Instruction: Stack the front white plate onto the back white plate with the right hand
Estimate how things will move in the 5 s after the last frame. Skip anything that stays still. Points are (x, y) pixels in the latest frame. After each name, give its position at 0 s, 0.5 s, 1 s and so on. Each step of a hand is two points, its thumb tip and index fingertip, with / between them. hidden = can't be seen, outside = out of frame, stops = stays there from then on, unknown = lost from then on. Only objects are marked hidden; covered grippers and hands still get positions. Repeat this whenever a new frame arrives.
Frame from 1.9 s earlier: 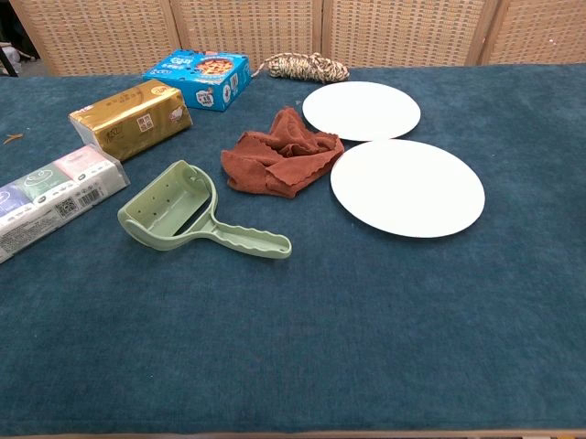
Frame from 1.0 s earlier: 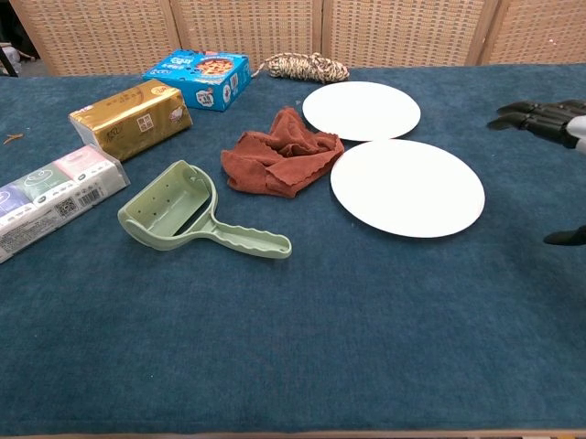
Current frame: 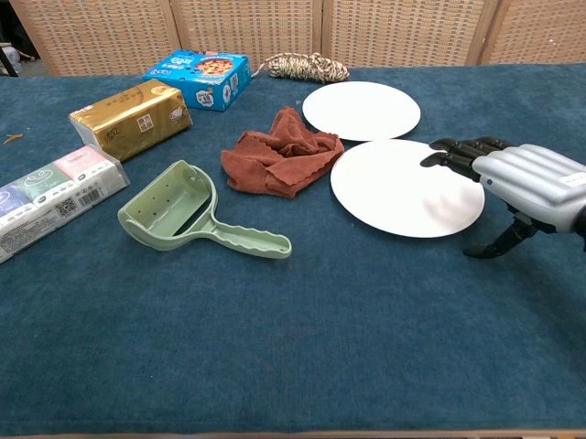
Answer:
white round plate: (407, 188) (407, 188) (407, 188) (406, 184) (408, 180) (421, 135) (402, 110) (378, 81) (370, 92) (371, 100) (387, 104)
right five-fingered robot hand: (464, 252)/(421, 165) (456, 243)/(415, 173) (448, 235)/(420, 190) (442, 227)/(436, 210) (440, 221)/(445, 210) (451, 183)/(460, 173) (435, 153)/(441, 141) (414, 114)/(419, 105) (398, 120)/(402, 111) (392, 124)/(396, 116) (413, 128)/(376, 73)

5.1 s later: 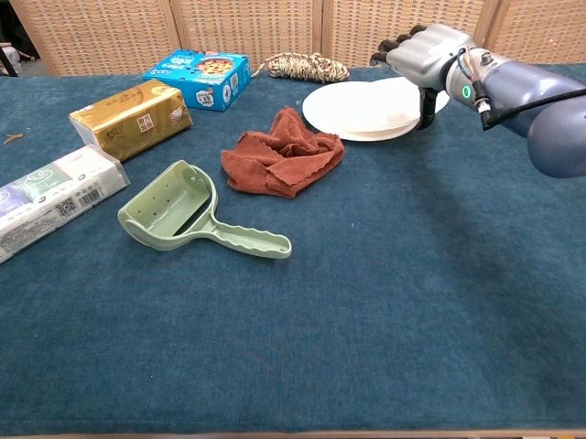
white round plate: (391, 104) (387, 110) (387, 110) (387, 110) (375, 109) (367, 109) (369, 109) (367, 109) (362, 109) stops
right five-fingered robot hand: (418, 128)/(371, 62) (427, 126)/(382, 71) (444, 78)/(427, 93) (466, 93)/(459, 126) (435, 110)/(428, 140) (425, 101)/(419, 132) (436, 98)/(429, 129) (435, 98)/(429, 128) (417, 91)/(409, 120) (474, 92)/(444, 25) outside

